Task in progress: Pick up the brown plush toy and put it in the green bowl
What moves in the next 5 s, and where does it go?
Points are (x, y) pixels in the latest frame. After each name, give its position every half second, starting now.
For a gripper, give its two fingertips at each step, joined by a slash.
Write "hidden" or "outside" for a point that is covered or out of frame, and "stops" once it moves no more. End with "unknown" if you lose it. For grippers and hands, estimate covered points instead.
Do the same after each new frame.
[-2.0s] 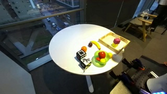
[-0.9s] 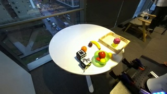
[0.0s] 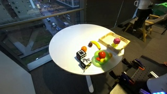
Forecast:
gripper: (140, 28)/(135, 33) (129, 27)/(123, 31) (119, 26)/(113, 30) (111, 27)/(105, 30) (107, 27)/(102, 30) (107, 27)/(102, 30) (107, 27)/(102, 30) (107, 28)/(101, 30) (104, 27)/(99, 30) (101, 29)/(95, 32) (99, 32)/(93, 34)

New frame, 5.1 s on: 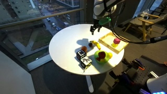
gripper: (99, 32)/(93, 35) (97, 35)/(92, 38) (95, 37)/(90, 40) (93, 39)/(88, 42) (93, 40)/(89, 43) (93, 40)/(89, 44) (94, 41)/(89, 44) stops

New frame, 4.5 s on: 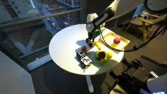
dark brown round plush toy: (90, 45) (90, 45) (90, 45) (90, 45) (90, 44) (90, 42) (90, 41) (90, 40) (90, 41) (91, 42) (92, 43)

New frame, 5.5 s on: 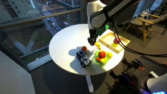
dark brown round plush toy: (92, 43) (93, 43) (93, 44) (93, 44) (93, 44) (93, 45) (95, 46) (98, 48) (98, 51) (99, 54) (100, 55)
gripper: (95, 42)/(92, 45) (96, 42)/(92, 45) (96, 42)/(93, 45) (96, 42)/(93, 45) (95, 43)/(92, 46) (95, 43)/(92, 46) (97, 44)/(94, 47) (100, 46)/(97, 50) (100, 50)/(97, 53) (101, 52)/(98, 56) (103, 53)/(100, 56)

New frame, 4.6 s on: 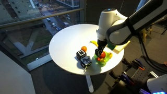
dark brown round plush toy: (99, 54) (100, 55) (101, 55) (101, 57) (101, 58) (101, 59) stops
gripper: (101, 53)/(98, 56) (103, 53)/(100, 56) (105, 53)/(101, 56) (105, 54)/(102, 58) (105, 55)/(102, 58) (106, 54)/(101, 59) (106, 52)/(100, 58) (104, 49)/(99, 54) (103, 44)/(97, 48) (104, 39)/(97, 43) (104, 34)/(97, 38)

